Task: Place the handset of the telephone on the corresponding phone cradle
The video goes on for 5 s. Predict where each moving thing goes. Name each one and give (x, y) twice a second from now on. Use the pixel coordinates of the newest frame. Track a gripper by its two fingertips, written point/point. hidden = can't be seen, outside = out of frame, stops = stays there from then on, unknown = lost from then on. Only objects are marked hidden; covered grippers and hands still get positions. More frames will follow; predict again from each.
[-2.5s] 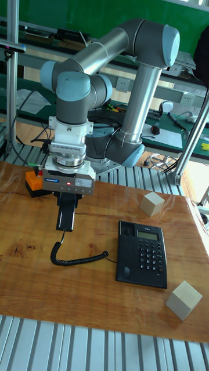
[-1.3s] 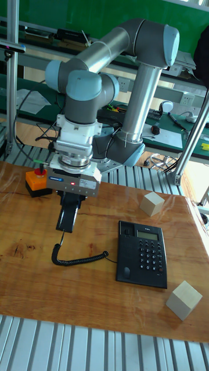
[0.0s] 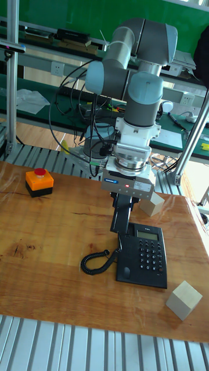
black telephone handset: (123, 209) (120, 210) (118, 211) (117, 212) (117, 213) (121, 216) (130, 220) (138, 224) (138, 229) (137, 236) (135, 240)
two-finger robot gripper: (115, 207)/(131, 209) (112, 208)/(128, 210) (109, 209)/(126, 211) (108, 210)/(125, 212) (108, 211)/(124, 213) (112, 213)/(129, 215) (121, 217)/(137, 219) (129, 220)/(145, 223) (129, 226)/(146, 228) (127, 231)/(144, 234) (126, 235)/(142, 237)

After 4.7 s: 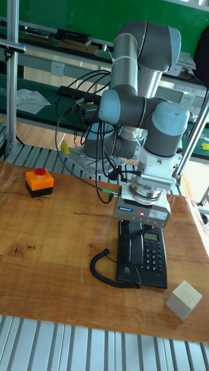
black telephone handset: (136, 238) (135, 241) (133, 244) (132, 246) (133, 244) (132, 243) (131, 242) (131, 241) (131, 241) (131, 241) (132, 242)
two-finger robot gripper: (126, 234)/(143, 236) (125, 236)/(142, 238) (124, 239)/(141, 241) (123, 240)/(140, 242) (124, 238)/(140, 240) (123, 237)/(139, 239) (121, 236)/(138, 238) (122, 235)/(138, 237) (122, 235)/(139, 237) (123, 235)/(139, 238) (123, 236)/(139, 238)

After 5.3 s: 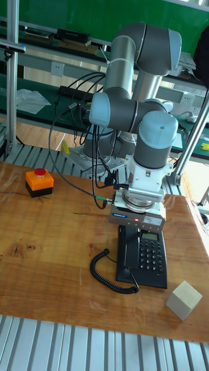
black telephone handset: (132, 243) (131, 243) (130, 244) (130, 245) (130, 245) (131, 245) (131, 245) (132, 245) (132, 245) (133, 246) (134, 246)
two-finger robot gripper: (123, 236)/(140, 239) (123, 237)/(139, 240) (122, 238)/(138, 240) (121, 238)/(138, 241) (122, 239)/(138, 241) (122, 239)/(139, 241) (123, 239)/(139, 241) (123, 239)/(140, 241) (124, 240)/(140, 242) (125, 240)/(141, 242) (125, 241)/(142, 242)

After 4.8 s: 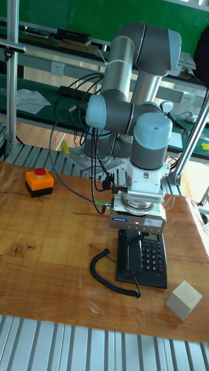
black telephone handset: (134, 246) (135, 247) (133, 247) (132, 250) (131, 253) stops
two-finger robot gripper: (125, 241)/(141, 242) (126, 241)/(142, 243) (125, 242)/(141, 243) (122, 242)/(143, 244) (119, 242)/(145, 244) (118, 242)/(145, 244) (118, 240)/(142, 242) (119, 235)/(137, 237) (116, 235)/(129, 236) (111, 235)/(120, 237) (106, 236)/(110, 237)

